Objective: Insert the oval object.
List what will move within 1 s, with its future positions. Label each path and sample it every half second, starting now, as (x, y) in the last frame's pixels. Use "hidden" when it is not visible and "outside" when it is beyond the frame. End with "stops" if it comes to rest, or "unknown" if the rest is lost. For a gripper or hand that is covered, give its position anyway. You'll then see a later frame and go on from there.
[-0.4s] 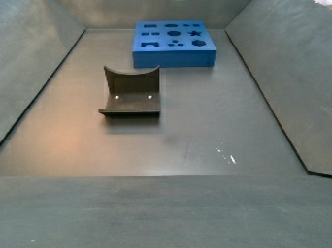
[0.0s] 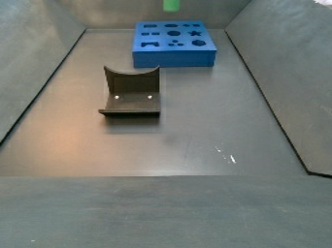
green oval peg: (171, 5) (172, 11) (173, 13)

